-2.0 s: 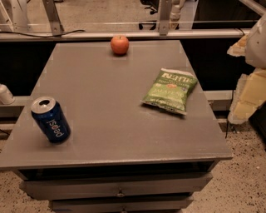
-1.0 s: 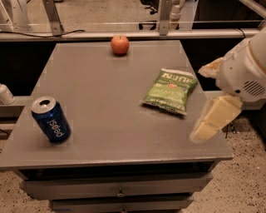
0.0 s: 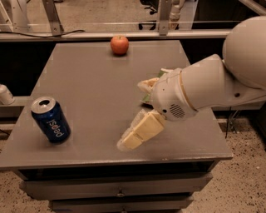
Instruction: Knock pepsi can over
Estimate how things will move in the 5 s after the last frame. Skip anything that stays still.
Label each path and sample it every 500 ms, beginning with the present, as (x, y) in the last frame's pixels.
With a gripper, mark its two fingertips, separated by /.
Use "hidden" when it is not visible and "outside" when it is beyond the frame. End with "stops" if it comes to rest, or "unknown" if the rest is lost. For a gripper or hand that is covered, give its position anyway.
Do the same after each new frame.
blue pepsi can: (51, 120) (51, 120) (51, 120) (51, 120) (51, 120) (51, 120) (51, 120) (54, 116) (61, 106) (72, 87) (78, 71)
robot gripper: (121, 146)/(139, 85) (107, 145)/(127, 86) (94, 144)/(115, 87) (79, 143)/(103, 89) (62, 142)/(89, 91) (45, 141)/(76, 90) (32, 143)/(65, 90) (34, 133)/(60, 95) (49, 117)/(66, 93) (62, 99)/(77, 74) (70, 83)/(81, 58)

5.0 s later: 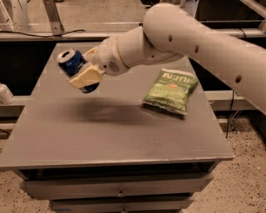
blue pepsi can: (78, 71) (91, 69) (101, 72) (106, 77) (103, 82) (99, 83) (98, 78) stops
robot gripper: (70, 83)/(81, 58) (86, 81)/(92, 58) (98, 84)/(101, 62) (105, 89)/(106, 67) (102, 94)/(104, 72) (100, 100)/(102, 71) (98, 109)/(101, 61) (101, 103)/(105, 55) (110, 97)/(117, 46) (122, 91)/(132, 37) (133, 84)/(148, 27)

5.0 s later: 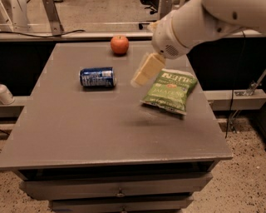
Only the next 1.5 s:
robot gripper: (133, 84)/(148, 27) (145, 83)/(162, 24) (154, 78)/(171, 21) (163, 73)/(181, 17)

